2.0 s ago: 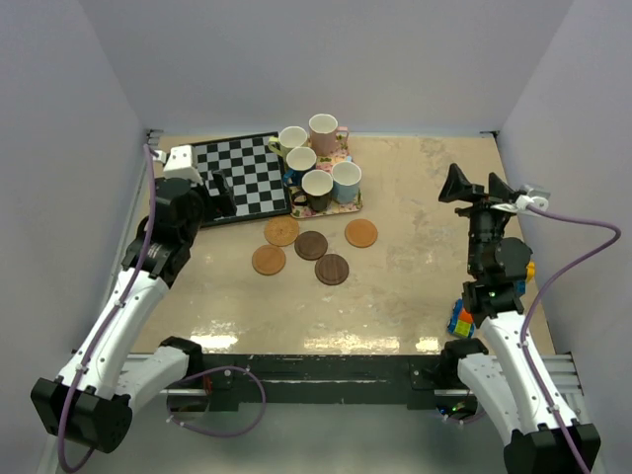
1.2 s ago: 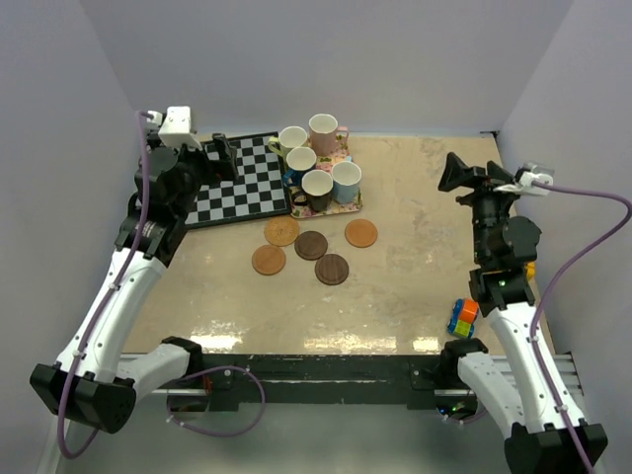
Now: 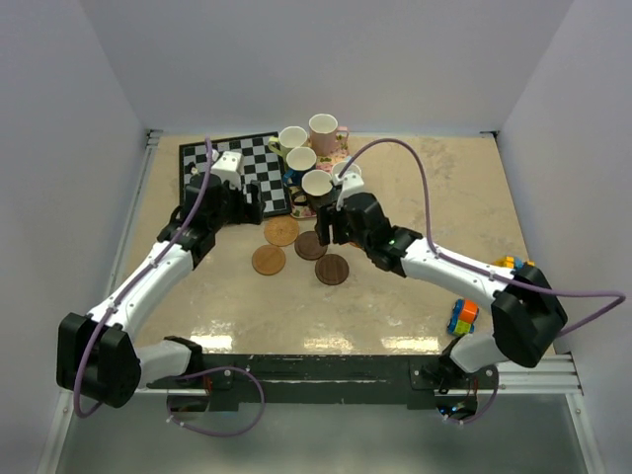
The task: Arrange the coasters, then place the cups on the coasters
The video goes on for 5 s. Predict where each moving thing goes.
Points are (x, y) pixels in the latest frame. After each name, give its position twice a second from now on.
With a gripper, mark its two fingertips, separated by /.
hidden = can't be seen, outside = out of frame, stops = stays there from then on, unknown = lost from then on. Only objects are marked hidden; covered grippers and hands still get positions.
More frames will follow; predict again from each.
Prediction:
light brown wooden coaster: (269, 260) (269, 260) (269, 260) hidden hidden hidden hidden hidden (278, 314) stops
robot's left gripper: (233, 197)/(264, 203) (202, 205)/(237, 205) (197, 204)/(233, 203) (195, 204)/(231, 203) (196, 204)/(231, 203) (196, 204)/(231, 204) (196, 206)/(232, 205) (197, 206)/(232, 206) (196, 188)/(232, 187) (197, 164)/(234, 164) (201, 171)/(237, 171)
robot's right gripper: (316, 228)/(340, 220) (265, 272)/(289, 255) (253, 268)/(279, 250) (254, 268)/(275, 252) (258, 291)/(274, 276) (263, 316)/(276, 302) (264, 338)/(276, 323) (262, 342)/(275, 326) (258, 334)/(279, 310) (277, 253)/(308, 234) (307, 255)/(328, 244)

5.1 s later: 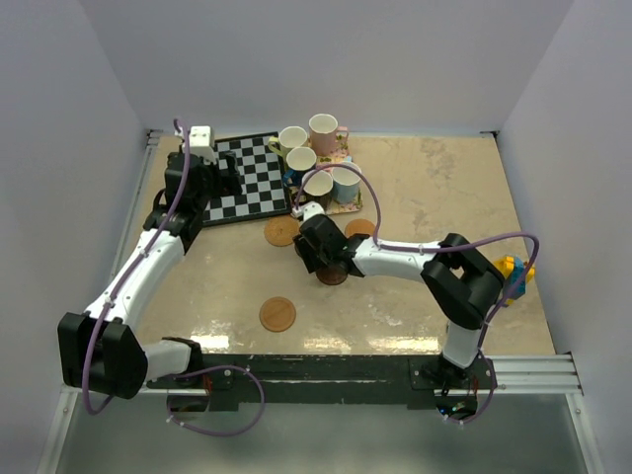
dark brown wooden coaster: (332, 269) hidden hidden hidden hidden hidden hidden hidden (315, 309) stops
robot's right gripper: (310, 260)/(327, 250) (305, 270)/(319, 262) (305, 274)/(317, 268) (309, 277)/(315, 274) (309, 295)/(312, 293) (301, 316)/(304, 314) (303, 321)/(307, 318) (306, 314)/(319, 306) (320, 284)/(334, 277) (320, 295)/(331, 289) (320, 298)/(330, 293)

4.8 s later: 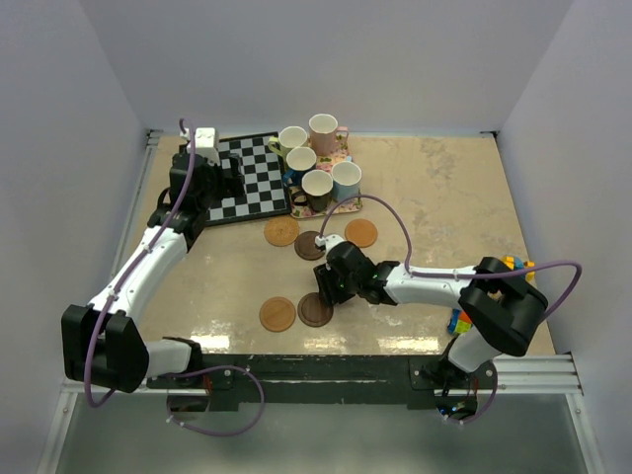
orange wooden coaster: (360, 233) (360, 233) (360, 233) (360, 233) (360, 233) (360, 233) (360, 233) (360, 233) (360, 234) (361, 240) (354, 255)
robot's right gripper: (320, 298)/(331, 292) (319, 301)/(328, 295) (316, 305)/(325, 300) (313, 307)/(330, 297) (321, 249)/(351, 240) (344, 217)/(374, 211) (343, 220)/(372, 214) (343, 224)/(371, 219) (345, 224)/(371, 221) (347, 230)/(372, 227) (338, 244)/(364, 241)

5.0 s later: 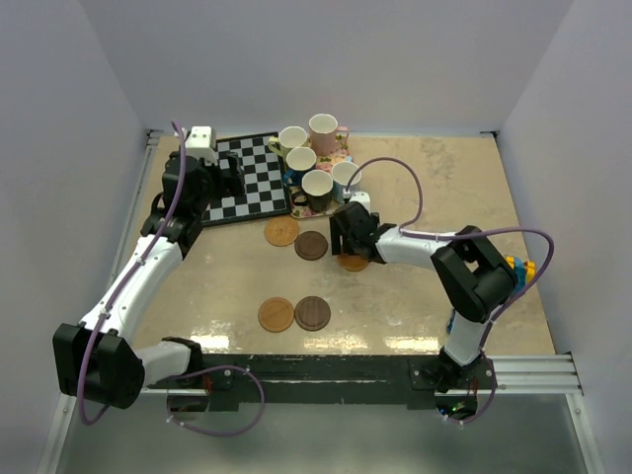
orange wooden coaster: (354, 257) (351, 276) (349, 294) (350, 297) (352, 297) (352, 297) (351, 299) (348, 303) stops
robot's right gripper: (339, 246)/(365, 243) (334, 267)/(361, 263) (332, 285)/(360, 280) (330, 278)/(360, 274) (345, 266)/(355, 265) (359, 276)/(365, 276) (361, 282)/(364, 282) (359, 286)/(363, 285) (356, 278)/(361, 278) (350, 277)/(352, 277) (346, 287)/(347, 286)

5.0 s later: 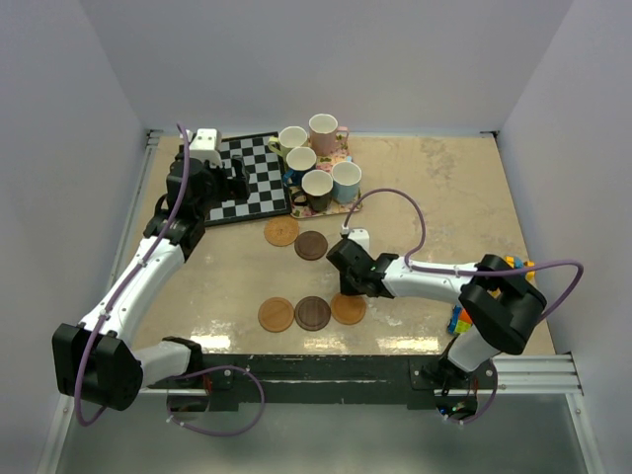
dark brown wooden coaster: (311, 245) (311, 245) (311, 245) (311, 245) (311, 245) (311, 245) (311, 245) (312, 248) (327, 264) (331, 281) (331, 282)
robot's right gripper: (346, 287)/(347, 287) (345, 289)/(346, 289) (344, 291)/(347, 291) (332, 269)/(344, 268) (312, 243)/(332, 239) (297, 238)/(327, 229) (293, 244)/(321, 232) (294, 245)/(322, 234) (312, 260)/(340, 250) (313, 277)/(342, 267) (306, 252)/(338, 244)

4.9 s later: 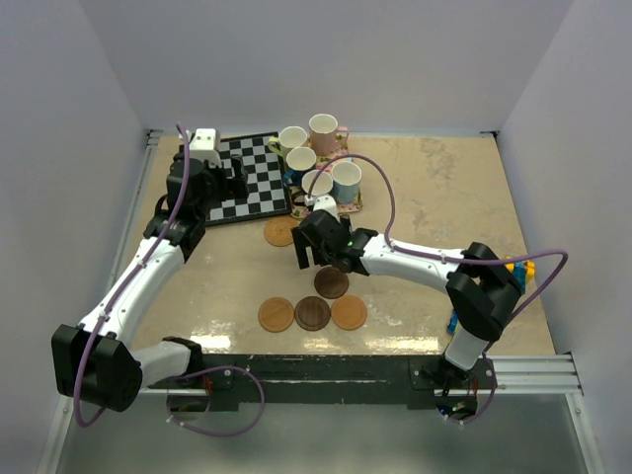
tan woven coaster: (281, 231) (281, 231) (281, 231) (281, 231) (281, 231) (281, 231) (281, 231) (281, 231) (281, 233) (284, 242) (282, 259)
robot's right gripper: (305, 255)/(337, 247) (324, 242)/(348, 238) (340, 257)/(353, 254) (337, 266)/(347, 263) (335, 266)/(348, 263) (319, 247)/(342, 242) (285, 228)/(291, 226) (278, 225)/(278, 225) (280, 231)/(280, 231) (284, 242)/(284, 242) (282, 262)/(282, 262)

